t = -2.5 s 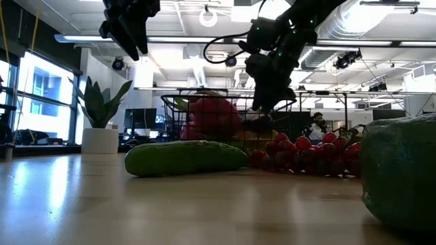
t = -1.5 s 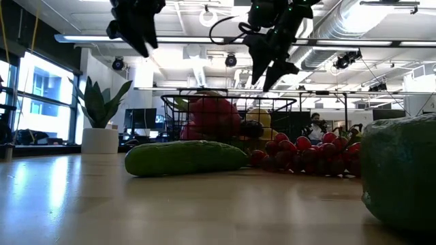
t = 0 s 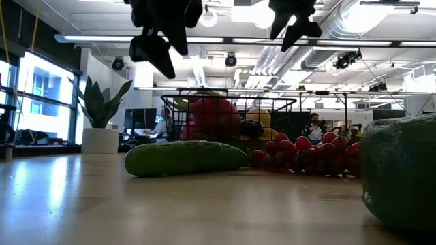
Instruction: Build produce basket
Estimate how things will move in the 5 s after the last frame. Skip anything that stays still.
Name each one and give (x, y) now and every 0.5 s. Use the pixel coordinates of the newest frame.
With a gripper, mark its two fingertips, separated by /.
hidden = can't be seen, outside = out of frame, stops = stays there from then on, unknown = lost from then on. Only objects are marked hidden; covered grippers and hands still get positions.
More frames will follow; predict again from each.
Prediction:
green cucumber: (187, 158) (187, 158) (187, 158) (186, 157) (190, 139) (199, 95) (206, 58) (214, 59) (216, 86) hidden hidden
robot's left gripper: (175, 79)/(186, 60) (193, 115)/(208, 101) (198, 136)/(213, 124) (191, 168)/(208, 164) (189, 164)/(193, 163) (205, 97)/(206, 93) (206, 61)/(205, 60) (214, 54)/(212, 57) (217, 86)/(215, 89) (218, 97)/(216, 103) (215, 85)/(214, 92)
robot's right gripper: (272, 41)/(282, 51) (265, 33)/(274, 42) (270, 37)/(280, 46) (278, 41)/(287, 49) (278, 41)/(287, 50) (279, 42)/(288, 50) (280, 45)/(292, 52) stops

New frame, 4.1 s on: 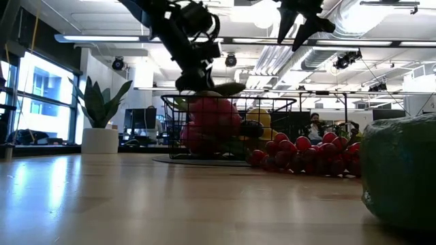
robot's left gripper: (216, 92)/(214, 96) (218, 95)/(217, 103) (216, 79)/(217, 85) (195, 42)/(198, 42) (167, 46)/(170, 43) (160, 72)/(165, 70) (164, 79)/(170, 76) (166, 77)/(173, 74) stops
robot's right gripper: (280, 44)/(292, 51) (279, 43)/(292, 50) (285, 45)/(298, 52) (308, 59)/(324, 61) (323, 85)/(339, 84) (319, 109)/(335, 110) (323, 133)/(340, 135) (323, 142)/(341, 145) (328, 156)/(344, 157) (334, 156)/(338, 156) (308, 126)/(312, 126)

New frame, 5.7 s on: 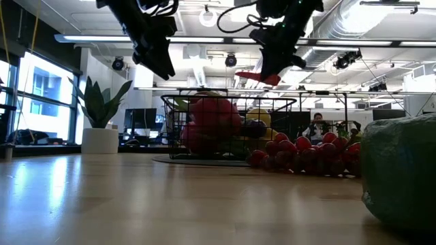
orange-red carrot: (259, 78) (256, 85) (256, 96) (258, 106) (262, 122) (262, 125) (262, 125) (262, 125) (262, 125) hidden (262, 125)
robot's left gripper: (167, 77)/(173, 74) (172, 74)/(175, 67) (177, 64)/(176, 54) (178, 60)/(175, 48) (199, 40)/(194, 29) (226, 35)/(218, 29) (250, 73)/(240, 72) (271, 97)/(260, 99) (281, 118)/(270, 124) (285, 138)/(275, 146) (279, 161)/(271, 169)
robot's right gripper: (262, 81)/(265, 82) (258, 90)/(260, 92) (260, 102)/(262, 103) (257, 101)/(265, 105) (245, 70)/(256, 76) (244, 35)/(254, 42) (247, 37)/(257, 45) stops

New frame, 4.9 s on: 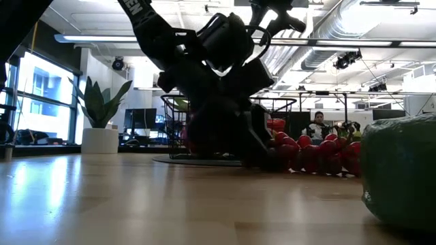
red grape bunch: (310, 156) (301, 150) (272, 113) (245, 63) (222, 67) (200, 88) (200, 102) (200, 105) (199, 117) stops
robot's left gripper: (280, 159)/(271, 168) (271, 162)/(270, 163) (261, 107)/(261, 107) (240, 54)/(240, 54) (219, 58)/(219, 58) (198, 78)/(198, 78) (198, 90)/(199, 90) (194, 95)/(198, 94) (192, 94)/(201, 91) (189, 77)/(196, 75) (181, 65)/(187, 65)
robot's right gripper: (249, 38)/(259, 45) (249, 38)/(260, 46) (250, 39)/(260, 46) (251, 41)/(262, 47) (255, 47)/(265, 52) (261, 53)/(269, 57) (270, 61)/(279, 63) (275, 63)/(283, 65) (279, 64)/(287, 67) (283, 65)/(293, 68) (294, 66)/(306, 68)

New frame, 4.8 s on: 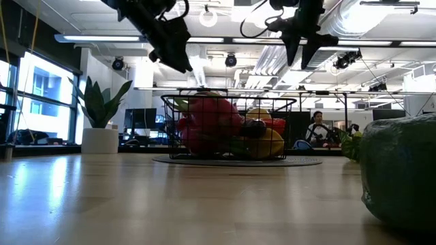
green grape bunch: (357, 146) (357, 146) (357, 146) (357, 146) (357, 146) (358, 146) (358, 146) (360, 146) (336, 118) (305, 91) (265, 65)
robot's left gripper: (184, 68)/(190, 67) (179, 67)/(184, 67) (179, 68)/(184, 68) (179, 68)/(184, 68) (179, 68)/(184, 68) (179, 68)/(184, 68) (180, 66)/(185, 66) (180, 66)/(185, 66) (180, 66)/(185, 66) (179, 68)/(185, 67) (172, 75)/(180, 72)
robot's right gripper: (290, 66)/(301, 69) (310, 67)/(323, 67) (337, 80)/(351, 78) (335, 90)/(352, 91) (349, 124)/(377, 123) (345, 135)/(372, 137) (349, 156)/(377, 155) (362, 158)/(370, 157) (350, 132)/(356, 131) (304, 92)/(308, 92) (256, 66)/(259, 67)

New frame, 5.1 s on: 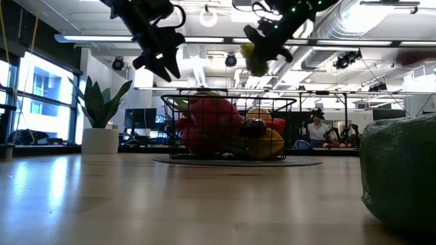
green grape bunch: (257, 59) (245, 73) (232, 86) (225, 95) (228, 98) (230, 101) (230, 105) stops
robot's left gripper: (170, 77)/(178, 74) (159, 83)/(168, 80) (160, 83)/(168, 80) (160, 83)/(168, 80) (161, 83)/(168, 80) (161, 82)/(167, 80) (161, 82)/(167, 80) (164, 81)/(170, 79) (172, 77)/(175, 74) (165, 71)/(170, 63) (163, 51)/(172, 35)
robot's right gripper: (250, 65)/(252, 66) (223, 78)/(225, 79) (222, 100)/(223, 100) (219, 102)/(221, 103) (221, 100)/(225, 100) (227, 100)/(232, 100) (224, 91)/(232, 94) (229, 82)/(241, 87) (235, 75)/(249, 82) (266, 61)/(279, 63) (291, 57)/(301, 57)

